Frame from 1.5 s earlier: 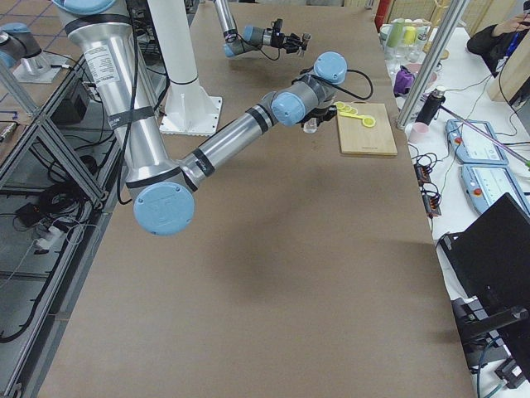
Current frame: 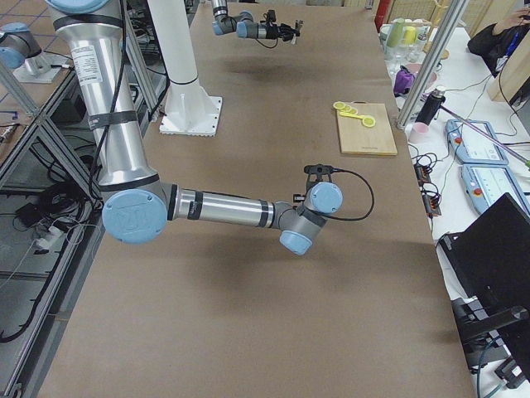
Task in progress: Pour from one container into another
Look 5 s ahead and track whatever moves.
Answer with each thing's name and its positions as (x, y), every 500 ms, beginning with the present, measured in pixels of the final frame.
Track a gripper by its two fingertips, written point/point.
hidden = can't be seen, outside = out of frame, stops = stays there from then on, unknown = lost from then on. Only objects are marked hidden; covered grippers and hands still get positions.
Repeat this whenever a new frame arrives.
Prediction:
metal jigger: (296, 32) (295, 32) (293, 33) (291, 36) (287, 42) (287, 44) stops
robot's left gripper: (299, 35)/(300, 37) (296, 34)/(297, 36) (295, 35)/(296, 37) (294, 36)/(295, 38) (290, 44)/(291, 46) (290, 46)/(290, 48) (289, 48)/(290, 50) (288, 46)/(289, 52) (286, 43)/(287, 53) (285, 38)/(285, 48) (283, 36)/(282, 46)
robot's right gripper: (306, 198)/(319, 199) (304, 213)/(317, 212) (312, 214)/(325, 213) (317, 214)/(330, 212) (311, 210)/(323, 209) (308, 212)/(321, 210) (304, 211)/(316, 210) (302, 211)/(314, 209) (302, 210)/(314, 209) (296, 209)/(317, 207) (299, 201)/(322, 199)

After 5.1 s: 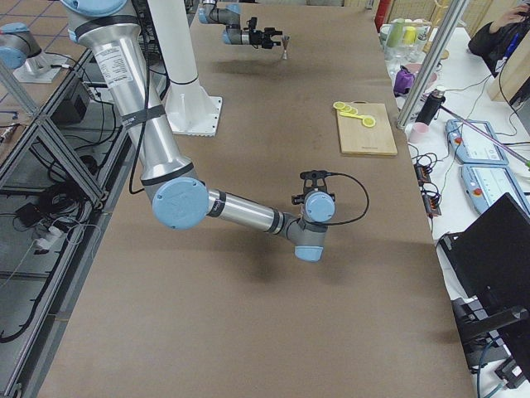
robot's left gripper: (282, 36)/(280, 46) (275, 37)/(272, 45) (269, 48)/(266, 57) (268, 53)/(267, 65) (272, 55)/(268, 65) (293, 51)/(289, 58) (307, 27)/(308, 34) (298, 8)/(305, 14) outside/(289, 4) outside outside
robot's right gripper: (302, 196)/(325, 194) (323, 169)/(346, 172) (355, 158)/(377, 168) (389, 177)/(408, 194) (383, 189)/(394, 210) (359, 197)/(363, 221) (330, 213)/(327, 239) (313, 234)/(308, 261) (305, 245)/(303, 273) stops

